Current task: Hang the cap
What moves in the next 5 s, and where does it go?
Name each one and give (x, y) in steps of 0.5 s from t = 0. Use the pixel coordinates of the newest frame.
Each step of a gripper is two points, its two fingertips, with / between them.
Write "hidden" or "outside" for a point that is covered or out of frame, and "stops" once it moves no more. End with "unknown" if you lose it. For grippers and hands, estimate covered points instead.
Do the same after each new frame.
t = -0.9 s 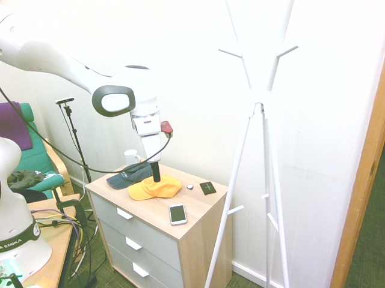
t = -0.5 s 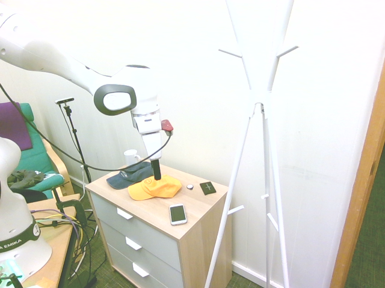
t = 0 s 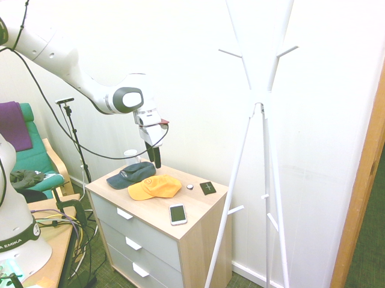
gripper: (160, 167)/(154, 161) (170, 170)/(162, 166) (170, 171)/(162, 168) (172, 176)/(163, 173) (170, 175)/(165, 174) (169, 175)/(166, 174) (168, 175)/(168, 175) (166, 174)/(166, 174) (165, 177)/(162, 175) (166, 178)/(160, 176) (169, 178)/(160, 176)

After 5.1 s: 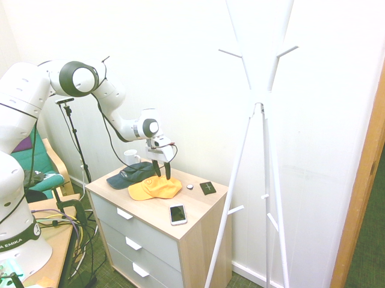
yellow baseball cap: (156, 188) (156, 188) (157, 188) (159, 183) (168, 172) (184, 145) (195, 103) (203, 59) (214, 55) (221, 73) (219, 77)
gripper: (169, 178)/(160, 176) (168, 178)/(161, 176) (168, 177)/(164, 176) (167, 175)/(165, 175) (167, 153)/(166, 153) (178, 121)/(178, 122) (186, 73)/(186, 75) (195, 22)/(195, 24) (203, 20)/(203, 22) (207, 46)/(207, 48) (204, 47)/(204, 56)

